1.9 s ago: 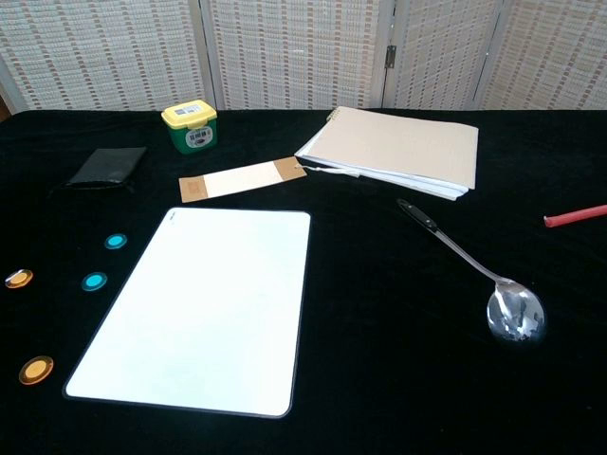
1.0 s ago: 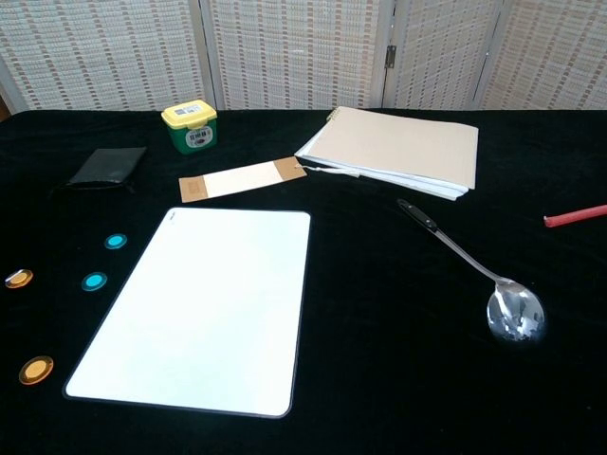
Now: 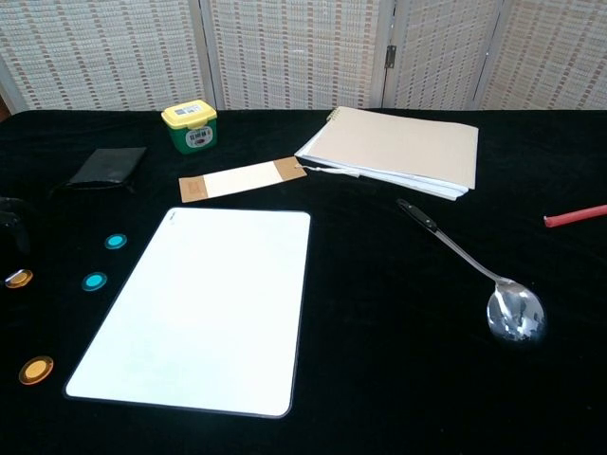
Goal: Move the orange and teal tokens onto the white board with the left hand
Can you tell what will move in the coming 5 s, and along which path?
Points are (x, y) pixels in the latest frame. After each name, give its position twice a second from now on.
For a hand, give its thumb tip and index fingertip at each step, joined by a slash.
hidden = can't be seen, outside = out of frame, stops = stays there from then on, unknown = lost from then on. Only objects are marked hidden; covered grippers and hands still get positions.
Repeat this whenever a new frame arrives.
orange round token: (19, 279) (20, 279) (15, 277) (18, 271) (79, 257) (163, 283) (170, 298) stops
orange round token: (36, 370) (36, 370) (36, 370) (36, 370) (36, 370) (36, 370) (36, 370) (36, 370) (36, 370) (36, 370) (38, 351)
left robot hand: (0, 278)/(25, 251) (17, 287)/(33, 266) (18, 288)/(30, 268) (21, 283)/(33, 262) (82, 271)/(96, 252) (161, 298)/(181, 277) (89, 298)/(120, 265) (0, 358)/(33, 316) (28, 385)/(67, 348) (29, 391)/(64, 355) (33, 369)/(61, 339)

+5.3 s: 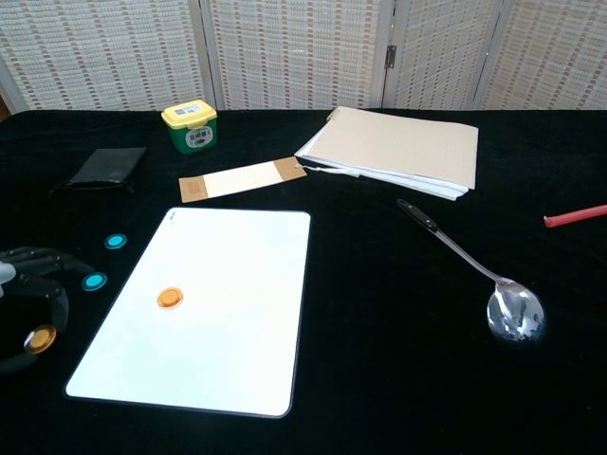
orange round token: (40, 339) (127, 297) (197, 295) (211, 301) stops
teal round token: (94, 282) (94, 282) (94, 282) (94, 282) (94, 282) (94, 282) (94, 281) (94, 278) (98, 269) (144, 258) (179, 258)
left robot hand: (35, 356)/(59, 330) (124, 313)/(145, 290) (193, 309)/(213, 289) (206, 311)/(234, 285) (133, 286)/(160, 257) (93, 287)/(114, 262) (91, 293)/(109, 271) (90, 290)/(105, 270) (95, 280)/(109, 261) (140, 271)/(155, 252) (163, 260)/(185, 233)

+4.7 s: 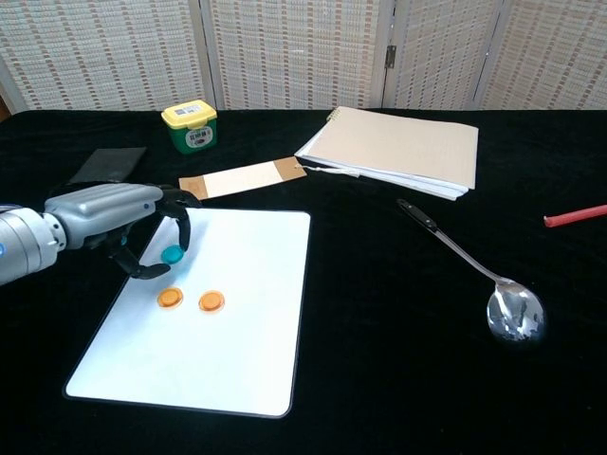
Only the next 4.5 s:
teal round token: (173, 254) (183, 261) stops
teal round token: (116, 242) (116, 242) (116, 242) (116, 242) (118, 241) (119, 239) (143, 233) (214, 246) (221, 257) (226, 266)
left robot hand: (169, 267)/(184, 248) (158, 255)/(185, 223) (106, 245)/(122, 228) (111, 249)/(123, 234) (113, 249)/(124, 233) (114, 247)/(126, 232) (138, 243)/(150, 225) (208, 257)/(223, 239) (215, 266)/(233, 245) (215, 264)/(246, 229)

